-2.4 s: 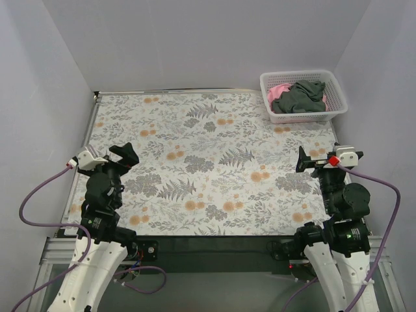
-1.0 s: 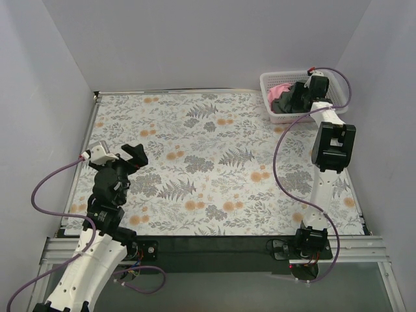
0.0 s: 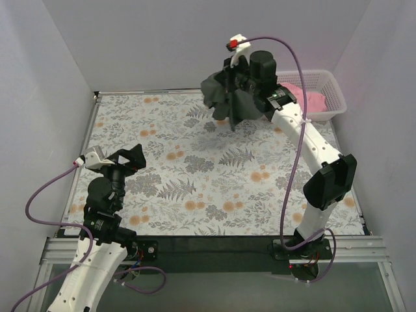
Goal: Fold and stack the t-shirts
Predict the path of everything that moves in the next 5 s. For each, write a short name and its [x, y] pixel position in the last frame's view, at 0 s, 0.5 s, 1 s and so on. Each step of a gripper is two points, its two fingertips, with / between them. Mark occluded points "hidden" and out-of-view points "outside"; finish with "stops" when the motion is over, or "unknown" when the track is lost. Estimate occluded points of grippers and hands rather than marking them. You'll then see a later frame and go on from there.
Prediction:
dark grey t-shirt: [233, 99] [220, 120] [207, 140] [194, 161] [194, 160] [194, 158] [185, 163] stops
robot's left gripper: [129, 153]/[136, 140] [131, 155]/[139, 141] [143, 162]/[151, 145] [154, 190]/[161, 172] [159, 182]/[162, 174] [152, 155]/[152, 155] [144, 117]/[146, 113] [142, 140]/[150, 123] [156, 193]/[162, 179] [162, 189]/[162, 189] [157, 180]/[157, 180]
robot's right gripper: [217, 74]/[217, 74] [197, 90]/[197, 90] [248, 149]/[263, 148] [231, 173]/[242, 168] [227, 188]/[237, 180] [228, 182]/[228, 182] [176, 206]/[176, 197] [223, 177]/[230, 171] [238, 176]/[244, 174] [238, 179]/[244, 178] [230, 184]/[236, 183]

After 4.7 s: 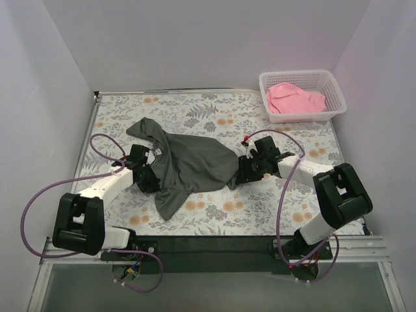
dark grey t-shirt: [184, 165] [183, 164] [180, 159] [183, 158] [183, 158] [183, 158] [184, 158] [187, 156] [190, 150] stops
robot's left gripper: [161, 188]/[161, 188] [155, 180]/[155, 180] [144, 174]/[144, 174] [137, 162]/[137, 162] [136, 165]/[136, 165] [136, 165]/[136, 165] [137, 166]/[137, 166] [143, 166]/[143, 166] [151, 148]/[155, 133] [151, 175]/[155, 163] [154, 170]/[155, 168]
robot's right gripper: [236, 182]/[241, 181] [227, 184]/[231, 183] [260, 153]/[260, 153] [264, 164]/[276, 161] [257, 177]/[264, 178] [254, 178]/[260, 179] [250, 176]/[256, 176] [265, 173]/[265, 173] [267, 155]/[267, 155] [265, 162]/[265, 162] [265, 164]/[265, 164]

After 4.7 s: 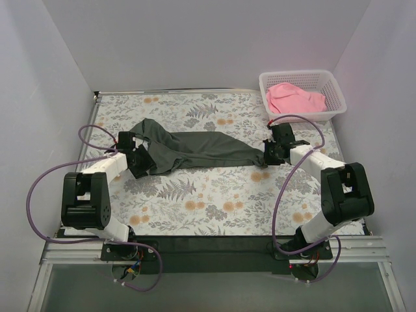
dark grey t-shirt: [190, 149] [190, 149] [186, 109] [170, 93] [179, 129] [195, 178] [198, 174] [199, 172] [200, 175] [200, 178] [201, 180]
robot's left gripper: [152, 173]/[155, 165] [154, 169]/[154, 169] [127, 60]/[127, 60] [71, 39]/[71, 39] [73, 35]/[73, 35] [148, 115]/[148, 115] [149, 110]/[149, 110] [146, 116]/[146, 116] [143, 127]/[143, 127] [142, 143]/[142, 143] [146, 157]/[146, 157]
robot's right gripper: [265, 162]/[265, 162] [265, 163]/[265, 163] [269, 90]/[269, 90] [308, 66]/[308, 66] [308, 75]/[308, 75] [259, 124]/[259, 124] [261, 122]/[261, 122] [263, 117]/[263, 117] [264, 122]/[264, 122] [264, 129]/[264, 129] [265, 131]/[265, 131]

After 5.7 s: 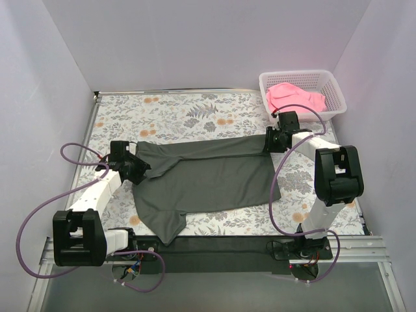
robot's left gripper: [147, 173]/[147, 166] [143, 170]/[144, 154] [141, 163]/[143, 152] [142, 161]/[143, 150] [142, 157]/[144, 149] [143, 154]/[144, 150] [143, 154]/[143, 154] [141, 164]/[141, 164] [139, 171]/[138, 158] [138, 158]/[139, 146] [139, 154]/[140, 150]
robot's right gripper: [265, 150]/[270, 150] [262, 139]/[268, 139] [259, 144]/[264, 145] [264, 153]/[265, 154] [265, 153]/[266, 153] [265, 153]/[266, 153] [265, 153]/[266, 153] [265, 153]/[266, 153] [265, 150]/[268, 150] [263, 135]/[266, 135] [261, 139]/[264, 139]

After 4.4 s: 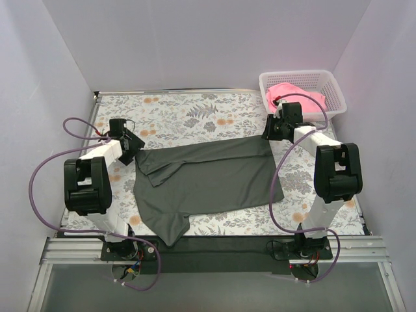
robot's left gripper: [137, 157]/[138, 145] [139, 155]/[140, 148] [133, 154]/[133, 153] [131, 156]/[131, 140] [159, 158]/[166, 148] [169, 177]/[176, 173] [167, 167]/[172, 165] [162, 153]/[166, 151] [163, 156]/[171, 150] [178, 172]/[181, 171] [175, 172]/[178, 171]
robot's right gripper: [263, 135]/[267, 136] [261, 137]/[264, 137] [266, 138]/[267, 138] [264, 134]/[272, 136] [248, 145]/[263, 144] [250, 169]/[264, 167] [250, 170]/[264, 168] [250, 172]/[264, 170] [249, 173]/[262, 171] stops

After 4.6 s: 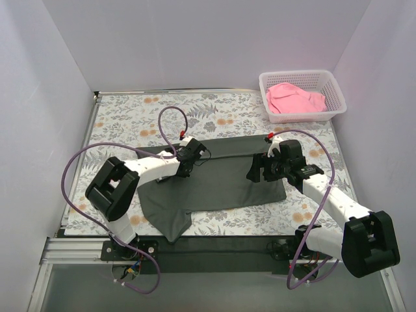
robot's left gripper: [178, 173]/[180, 173] [173, 170]/[177, 169] [171, 165]/[176, 164] [173, 163]/[174, 162] [178, 166]/[178, 166] [172, 182]/[185, 176] [148, 175]/[154, 162] [152, 168]/[154, 160] [143, 162]/[143, 162] [142, 162]/[143, 149] [139, 152]/[141, 142]
robot's right gripper: [248, 175]/[261, 173] [248, 175]/[261, 173] [248, 175]/[261, 173] [248, 177]/[262, 175] [248, 177]/[262, 175] [249, 177]/[261, 175] [251, 172]/[264, 170] [260, 150]/[270, 151] [269, 151]/[273, 153] [271, 145]/[277, 147] [266, 134]/[273, 136]

